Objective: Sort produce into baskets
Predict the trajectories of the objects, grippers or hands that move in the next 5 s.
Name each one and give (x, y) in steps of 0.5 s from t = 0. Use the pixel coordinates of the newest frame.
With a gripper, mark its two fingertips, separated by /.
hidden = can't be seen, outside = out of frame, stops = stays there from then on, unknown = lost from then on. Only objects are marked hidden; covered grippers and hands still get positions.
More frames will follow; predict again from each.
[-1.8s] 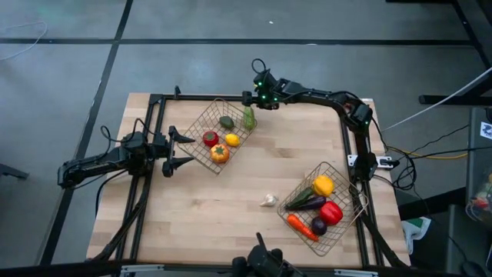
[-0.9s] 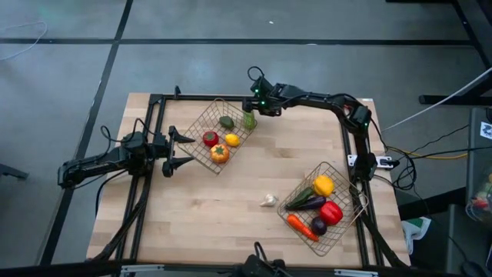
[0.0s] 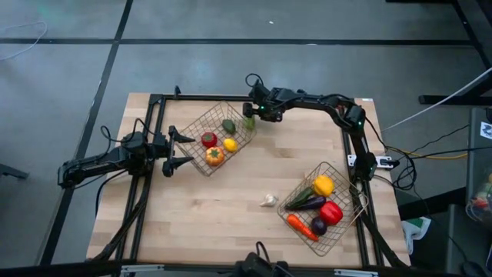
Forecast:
light green cucumber: (250, 119) (254, 119) (258, 119) (260, 119) (259, 115) (267, 108) (271, 103) (270, 117) (288, 128) (310, 159) (323, 194)
robot's right gripper: (249, 116)/(263, 119) (252, 118)/(266, 121) (251, 116)/(266, 119) (253, 121)/(262, 122) (253, 120)/(261, 120) (261, 106)/(270, 103) (267, 114)/(275, 107) (267, 127)/(273, 117) (293, 133)/(298, 121) (323, 165)/(328, 155) (331, 202)/(332, 191)

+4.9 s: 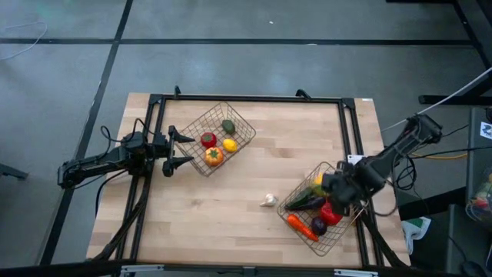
light green cucumber: (324, 191) (321, 208) (316, 211) (312, 214) stops
robot's right gripper: (331, 197)/(333, 186) (329, 214)/(328, 203) (331, 219)/(327, 202) (333, 218)/(329, 199) (315, 199)/(315, 181) (285, 182)/(286, 166) (268, 193)/(267, 179) (265, 200)/(263, 187) (268, 203)/(266, 190) (271, 205)/(270, 193) (269, 205)/(270, 192)

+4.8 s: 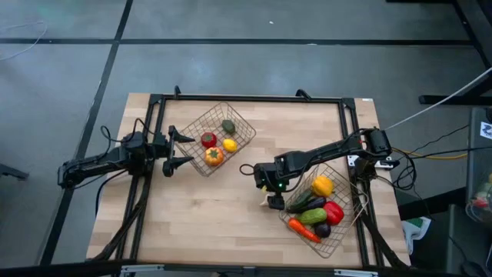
white garlic bulb: (269, 201) (269, 201) (269, 201) (269, 201) (270, 199) (276, 191) (288, 192) hidden hidden hidden hidden
robot's right gripper: (270, 204)/(270, 192) (269, 205)/(270, 192) (270, 203)/(271, 194) (270, 202)/(270, 195) (270, 201)/(271, 194) (275, 190)/(276, 182) (294, 196)/(293, 186) (310, 209)/(308, 199) (314, 221)/(312, 210) (314, 225)/(309, 206) (304, 188)/(304, 175)

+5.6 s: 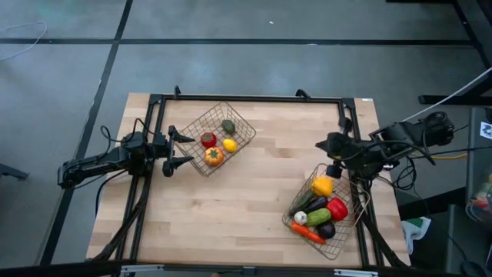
robot's right gripper: (315, 146)/(316, 145) (318, 148)/(318, 148) (322, 147)/(322, 147) (324, 147)/(324, 147) (318, 153)/(318, 153) (316, 167)/(316, 167) (314, 172)/(314, 172) (312, 159)/(312, 159) (308, 159)/(308, 159) stops

